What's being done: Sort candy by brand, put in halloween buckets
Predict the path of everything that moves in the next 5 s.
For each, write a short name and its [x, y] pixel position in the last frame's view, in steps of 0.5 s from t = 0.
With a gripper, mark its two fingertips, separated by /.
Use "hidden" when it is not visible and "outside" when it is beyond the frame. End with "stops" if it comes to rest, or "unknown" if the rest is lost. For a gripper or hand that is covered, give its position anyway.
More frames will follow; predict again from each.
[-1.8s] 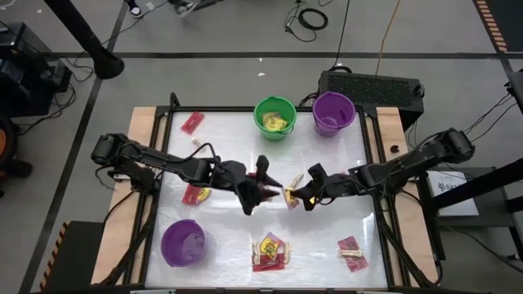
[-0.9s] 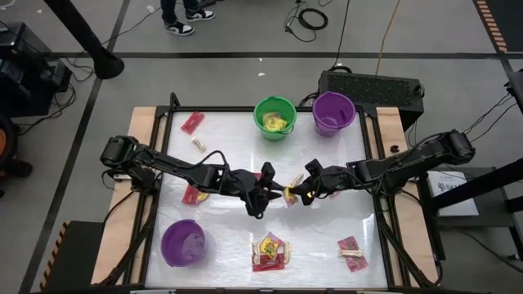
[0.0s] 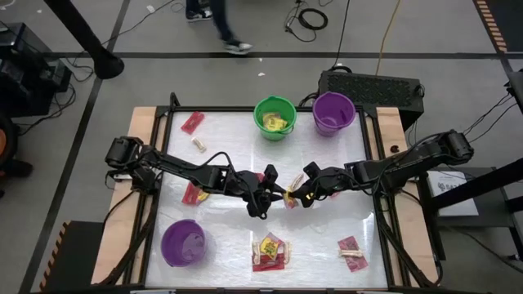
yellow candy packet: [289, 198] [290, 199] [289, 199] [289, 194] [279, 141] [272, 112] stops
robot's left gripper: [286, 191]/[283, 197] [285, 192]/[282, 198] [285, 193]/[283, 196] [285, 190]/[285, 190] [279, 133]/[279, 133] [264, 103]/[264, 105] [262, 116]/[266, 123] [221, 172]/[223, 179] [210, 185]/[211, 192] [210, 187]/[211, 194] [211, 190]/[211, 191]
robot's right gripper: [290, 195]/[290, 195] [290, 195]/[290, 195] [290, 195]/[290, 195] [289, 188]/[290, 187] [296, 187]/[300, 183] [298, 190]/[302, 186] [299, 190]/[302, 186] [296, 187]/[299, 182] stops

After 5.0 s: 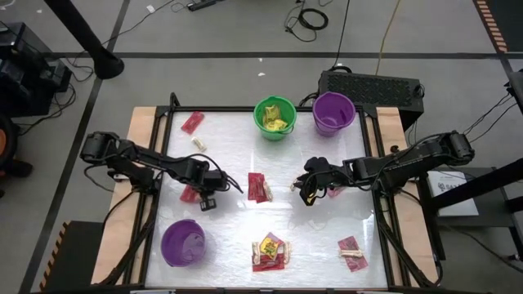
red candy packet: [192, 190] [203, 189] stops
yellow and pink candy packet: [270, 246] [270, 246] [270, 246] [270, 246] [270, 246] [270, 246] [270, 246] [271, 246] [274, 244] [276, 236] [276, 230]
robot's left gripper: [213, 190]/[213, 190] [249, 176]/[249, 176] [270, 110]/[270, 110] [273, 104]/[275, 105] [284, 129]/[284, 132] [274, 199]/[272, 205] [275, 230]/[272, 235] [273, 235]/[270, 240] [276, 240]/[275, 241] [277, 221]/[277, 221] [277, 213]/[276, 217]

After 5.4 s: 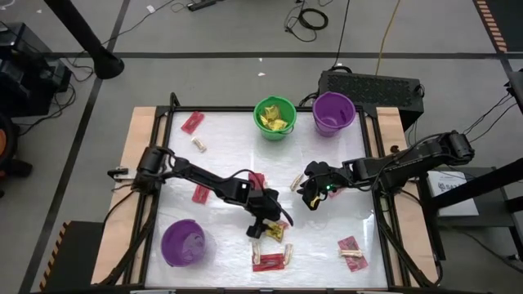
yellow and pink candy packet: [276, 230] [274, 229] [272, 225] [277, 203] [277, 133] [274, 113] [270, 105] [268, 99] [266, 97] [266, 101] [264, 107]
robot's left gripper: [279, 217]/[273, 230] [279, 215]/[273, 229] [272, 220]/[270, 224] [280, 201]/[280, 201] [277, 127]/[277, 127] [266, 100]/[267, 101] [265, 97]/[269, 103] [264, 95]/[270, 102] [263, 93]/[270, 100] [261, 99]/[267, 106] [257, 105]/[264, 112]

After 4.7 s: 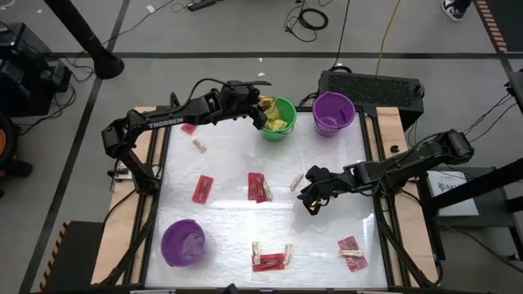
yellow and pink candy packet: [266, 103] [262, 110] [267, 121] stops
robot's left gripper: [261, 101]/[267, 108] [259, 103]/[266, 110] [264, 110]/[270, 117] [248, 167]/[250, 177] [235, 168]/[237, 180] [242, 158]/[245, 170] [246, 157]/[249, 169] [246, 157]/[249, 169] [248, 156]/[251, 168] [255, 158]/[257, 170] [257, 162]/[260, 173]
robot's right gripper: [298, 197]/[300, 192] [298, 197]/[300, 192] [298, 198]/[300, 193] [302, 216]/[302, 210] [338, 236]/[336, 229] [357, 257]/[354, 249] [361, 260]/[359, 252] [361, 255]/[361, 254] [351, 234]/[351, 234] [323, 166]/[323, 166] [333, 120]/[333, 120]

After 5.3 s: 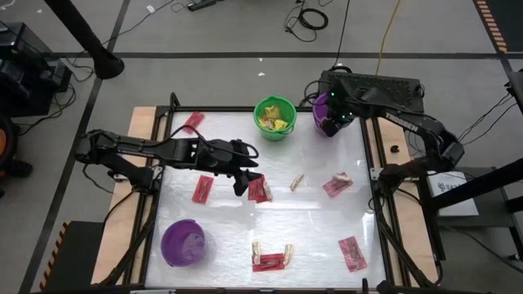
white candy roll: [297, 182] [297, 182] [297, 182] [297, 182] [297, 182] [299, 181] [301, 180] [300, 161] hidden hidden [331, 122]
robot's left gripper: [258, 165]/[262, 176] [259, 165]/[262, 176] [257, 167]/[259, 178] [255, 168]/[257, 180] [255, 167]/[257, 179] [255, 167]/[257, 179] [255, 167]/[257, 178] [251, 174]/[250, 186] [241, 141]/[244, 151] [213, 132]/[220, 139] [214, 131]/[218, 141]
robot's right gripper: [335, 119]/[335, 119] [335, 116]/[339, 112] [306, 167]/[306, 161] [301, 178]/[300, 172] [299, 176]/[298, 171] [303, 180]/[302, 172] [304, 177]/[304, 177] [305, 156]/[305, 156] [332, 105]/[332, 105] [334, 106]/[334, 105] [331, 109]/[336, 107]

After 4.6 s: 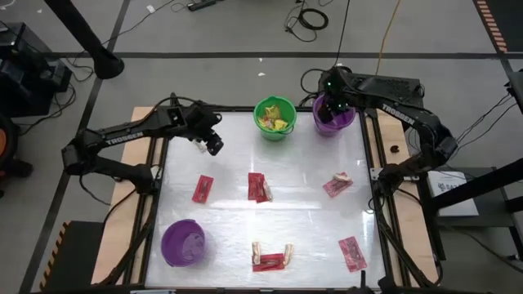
white candy roll: [199, 145] [199, 145] hidden hidden hidden hidden hidden [240, 132] [248, 134] stops
robot's left gripper: [214, 132]/[221, 139] [213, 132]/[217, 142] [199, 138]/[206, 146] [195, 145]/[204, 148] [195, 150]/[204, 152] [200, 149]/[206, 150] [212, 151]/[213, 151] [242, 137]/[242, 137] [248, 141]/[248, 142] stops
robot's right gripper: [334, 108]/[335, 107] [325, 112]/[331, 109] [296, 124]/[301, 120] [290, 141]/[294, 136] [290, 141]/[294, 136] [290, 141]/[293, 136] [290, 141]/[294, 136] [288, 139]/[292, 135] [263, 137]/[266, 132] [257, 123]/[262, 121] [252, 119]/[256, 119]

